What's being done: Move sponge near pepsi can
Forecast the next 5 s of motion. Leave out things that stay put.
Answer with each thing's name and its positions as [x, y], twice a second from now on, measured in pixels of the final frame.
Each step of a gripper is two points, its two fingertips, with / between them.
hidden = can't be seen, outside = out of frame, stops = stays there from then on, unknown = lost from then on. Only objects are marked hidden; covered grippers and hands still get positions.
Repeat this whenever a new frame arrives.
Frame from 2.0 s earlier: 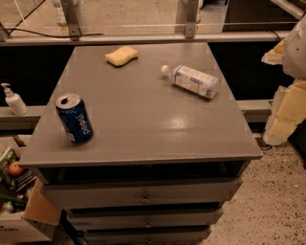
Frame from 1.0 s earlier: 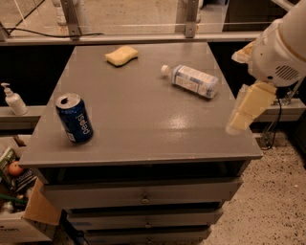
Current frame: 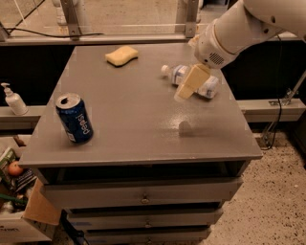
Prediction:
robot gripper: [179, 99]/[190, 44] [176, 97]/[188, 43] [170, 92]/[185, 41] [157, 81]/[177, 37] [144, 77]/[163, 37] [132, 75]/[150, 38] [125, 76]/[141, 40] [123, 75]/[137, 42] [120, 71]/[133, 42] [115, 67]/[127, 44] [117, 61]/[120, 52]

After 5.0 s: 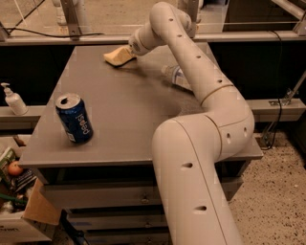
yellow sponge: [120, 56] [126, 54] [142, 49] [163, 45] [170, 44] stops
robot gripper: [117, 61]/[120, 52] [120, 57]/[122, 52] [128, 51]/[129, 47] [127, 48]/[127, 46] [128, 48]/[127, 46] [135, 50]/[135, 47] [148, 50]/[148, 46] [152, 51]/[157, 39] [155, 52]/[165, 33] [155, 52]/[169, 30] [156, 53]/[169, 31]

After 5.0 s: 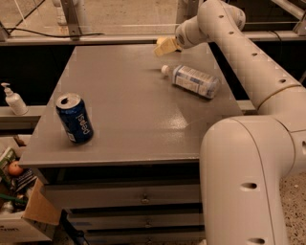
yellow sponge: [170, 44] [170, 44] [170, 44] [168, 44] [165, 43] [164, 43] [162, 42] [158, 38] [153, 34] [148, 34] [148, 36]
robot gripper: [156, 53]/[169, 31] [159, 53]/[172, 31] [160, 52]/[172, 33] [164, 52]/[171, 36] [168, 51]/[170, 40] [171, 51]/[170, 42] [173, 49]/[171, 42] [170, 44]/[168, 38] [166, 41]/[164, 35] stops

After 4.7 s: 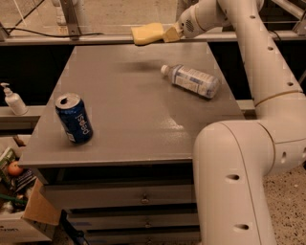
yellow sponge: [148, 34] [148, 37] [148, 42] [146, 47] [141, 54] [135, 66] [128, 83] [123, 98] [117, 108] [111, 115] [107, 117]
robot gripper: [164, 39]/[163, 33] [167, 40]/[165, 34] [167, 43]/[165, 36] [166, 46]/[163, 40] [161, 52]/[159, 46] [155, 62]/[153, 55] [149, 77]/[146, 70] [143, 91]/[141, 84] [138, 100]/[135, 93] [131, 106]/[129, 100] [127, 109]/[125, 103]

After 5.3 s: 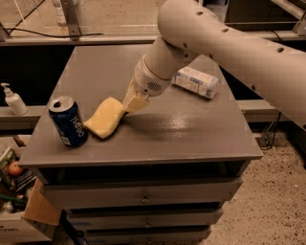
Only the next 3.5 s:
robot gripper: [125, 110]/[123, 104] [126, 114]/[124, 98] [130, 128]/[128, 82] [142, 123]/[140, 68] [159, 115]/[161, 61] [170, 111]/[174, 57] [168, 111]/[170, 56] [164, 105]/[166, 52]

